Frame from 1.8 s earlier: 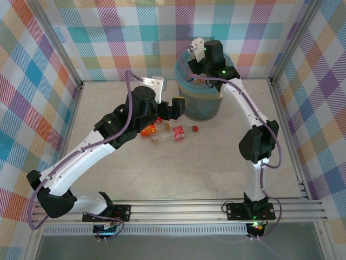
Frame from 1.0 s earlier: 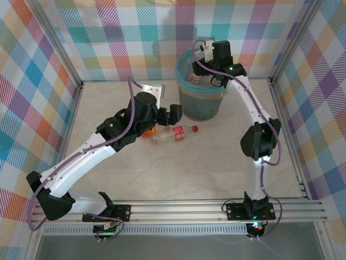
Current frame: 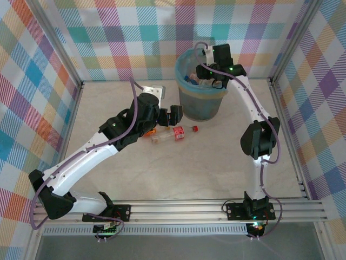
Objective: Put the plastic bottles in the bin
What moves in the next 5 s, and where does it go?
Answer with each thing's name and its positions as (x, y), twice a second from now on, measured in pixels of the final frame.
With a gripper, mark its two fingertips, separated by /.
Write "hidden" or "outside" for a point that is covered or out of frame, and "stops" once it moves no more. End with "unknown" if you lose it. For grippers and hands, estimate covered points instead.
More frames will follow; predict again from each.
clear cola bottle with red label: (173, 134) (173, 134) (173, 134) (173, 134) (173, 134) (173, 135) (174, 136) (174, 136) (168, 122) (187, 62) (189, 68)
robot's left gripper: (157, 102)/(178, 107) (155, 103)/(176, 106) (146, 110)/(167, 113) (116, 140)/(137, 138) (112, 160)/(132, 156) (114, 167)/(134, 162) (114, 168)/(134, 163) (114, 168)/(134, 162) (111, 151)/(132, 146) (126, 96)/(151, 95) (143, 96)/(167, 97)
robot's right gripper: (201, 69)/(210, 67) (198, 61)/(209, 59) (169, 71)/(180, 61) (158, 116)/(163, 99) (158, 138)/(157, 122) (161, 147)/(159, 132) (160, 150)/(158, 136) (160, 149)/(158, 138) (152, 130)/(152, 118) (169, 54)/(179, 42) (189, 40)/(197, 38)

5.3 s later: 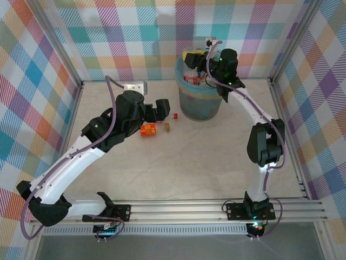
clear cola bottle with red label: (191, 71) (195, 74) (197, 75) stops
bin with blue liner: (204, 83) (206, 83) (207, 82) (209, 83) stops
robot's left gripper: (141, 101)/(164, 101) (141, 102)/(164, 102) (142, 103)/(164, 103) (142, 105)/(165, 104) (142, 108)/(165, 108) (140, 108)/(163, 107) (128, 116)/(151, 115) (106, 139)/(129, 136) (103, 161)/(125, 157) stops
robot's right gripper: (187, 52)/(194, 51) (189, 58)/(196, 58) (189, 60)/(196, 59) (190, 62)/(197, 61) (188, 63)/(197, 62) (188, 49)/(201, 48) (157, 76)/(169, 65) (147, 116)/(153, 101) (147, 137)/(150, 122) (148, 139)/(150, 124) (149, 139)/(149, 129)

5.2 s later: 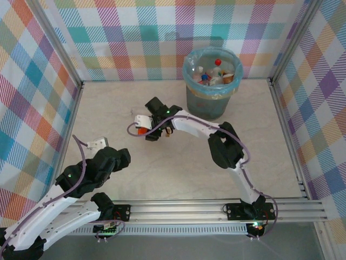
bottle with orange label: (152, 131) (188, 85) (217, 53) (215, 73) (214, 77) stops
clear cola bottle with red label: (154, 113) (154, 113) (154, 113) (154, 113) (154, 113) (154, 113) (153, 114) (153, 115) (150, 119) (147, 127) (143, 134)
robot's left gripper: (102, 157)/(124, 152) (116, 105)/(142, 105) (162, 90)/(185, 95) (163, 92)/(185, 96) (159, 90)/(182, 94) (125, 105)/(149, 105) (107, 130)/(131, 128) (112, 135)/(134, 132) (116, 135)/(137, 131) (115, 135)/(135, 130) (111, 140)/(131, 134)
robot's right gripper: (147, 136)/(149, 125) (173, 65)/(183, 56) (205, 60)/(219, 58) (205, 61)/(220, 59) (188, 55)/(204, 49) (150, 82)/(162, 67) (146, 107)/(155, 93) (148, 120)/(157, 106) (153, 125)/(159, 116) (160, 136)/(169, 127) (143, 130)/(152, 119)

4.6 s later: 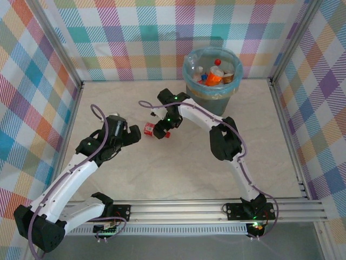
bottle with orange label: (215, 76) (215, 76) (215, 76) (215, 76) (214, 77) (214, 77) (213, 77) (214, 78) (216, 80) (217, 81) (215, 83)
clear cola bottle with red label: (146, 128) (143, 135) (142, 131) (167, 81) (187, 48) (193, 43) (203, 45) (210, 49) (214, 54) (217, 59) (218, 64)
robot's left gripper: (114, 135)/(135, 130) (109, 144)/(129, 136) (106, 153)/(124, 142) (108, 116)/(126, 106) (131, 102)/(151, 97) (129, 102)/(149, 97) (129, 103)/(149, 98) (130, 106)/(150, 101) (131, 106)/(151, 101) stops
robot's right gripper: (159, 136)/(168, 126) (140, 135)/(149, 124) (140, 139)/(145, 132) (153, 82)/(161, 75) (180, 49)/(189, 42) (187, 44)/(196, 37) (201, 45)/(210, 39) (208, 60)/(220, 54) (209, 57)/(227, 53) (212, 43)/(226, 42) (216, 57)/(226, 58)

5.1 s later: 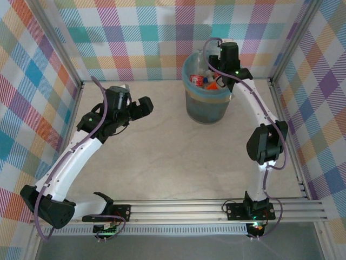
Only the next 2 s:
robot's left gripper: (130, 109)/(149, 103) (121, 105)/(143, 101) (103, 121)/(125, 117) (100, 134)/(120, 130) (108, 130)/(127, 129)
robot's right gripper: (214, 58)/(226, 58) (210, 52)/(228, 52) (223, 112)/(242, 109) (237, 129)/(254, 131) (236, 129)/(253, 132)

